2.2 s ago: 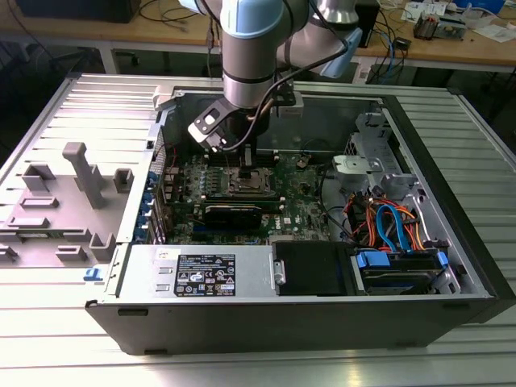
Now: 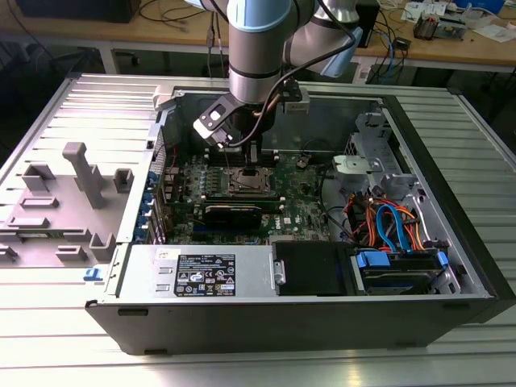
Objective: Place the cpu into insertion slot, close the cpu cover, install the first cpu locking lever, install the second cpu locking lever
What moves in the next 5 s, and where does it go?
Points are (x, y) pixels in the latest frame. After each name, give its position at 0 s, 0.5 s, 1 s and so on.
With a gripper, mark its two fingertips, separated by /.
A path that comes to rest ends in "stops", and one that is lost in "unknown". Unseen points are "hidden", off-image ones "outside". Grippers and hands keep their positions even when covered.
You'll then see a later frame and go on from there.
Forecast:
gripper: (249, 174)/(249, 173) (249, 173)/(249, 173) (249, 170)/(249, 170) (250, 165)/(250, 165) (250, 161)/(250, 161) stops

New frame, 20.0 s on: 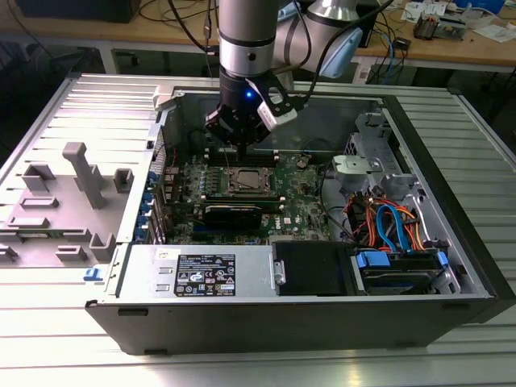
gripper: (241, 158)/(241, 158) (241, 158)/(241, 158) (241, 158)/(241, 158) (241, 158)/(241, 158) (241, 158)/(241, 158) (241, 158)/(240, 158) (238, 158)/(238, 158) (234, 158)/(234, 158) (227, 157)/(227, 157) (220, 157)/(220, 157) (219, 157)/(219, 157)

